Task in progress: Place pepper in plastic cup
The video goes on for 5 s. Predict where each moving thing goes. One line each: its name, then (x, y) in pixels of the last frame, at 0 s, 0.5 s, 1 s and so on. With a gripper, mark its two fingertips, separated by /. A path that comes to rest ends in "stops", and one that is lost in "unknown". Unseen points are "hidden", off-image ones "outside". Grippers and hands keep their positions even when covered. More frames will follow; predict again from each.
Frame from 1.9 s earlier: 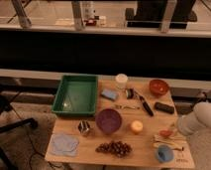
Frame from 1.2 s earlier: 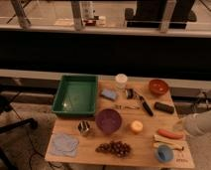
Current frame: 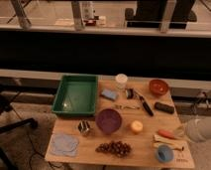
red pepper: (170, 134) (170, 134) (170, 134) (170, 134) (170, 134) (170, 134) (170, 134) (170, 134) (171, 134) (169, 132) (168, 129)
robot's right gripper: (174, 137)/(173, 130) (177, 145)/(172, 123) (177, 149)/(172, 123) (176, 149)/(171, 123) (175, 146)/(169, 121) (173, 142)/(167, 117) (171, 138)/(163, 115) (169, 136)/(160, 113) (170, 137)/(162, 114) (170, 138)/(162, 116) (167, 133)/(163, 123)

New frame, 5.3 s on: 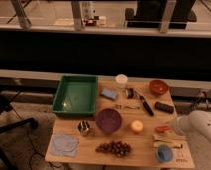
red pepper: (167, 129) (167, 131) (170, 131) (172, 134) (174, 142) (175, 154) (171, 158) (168, 158) (166, 156) (165, 155) (164, 154)
robot's right gripper: (165, 129)/(164, 126) (166, 130)/(165, 128) (169, 131)/(168, 128) (173, 133)/(172, 130) (175, 140)/(174, 137) (178, 153)/(177, 149) (173, 159)/(172, 155) (170, 158)/(168, 155) (168, 156)/(167, 152) (168, 160)/(164, 148) (167, 159)/(162, 146)

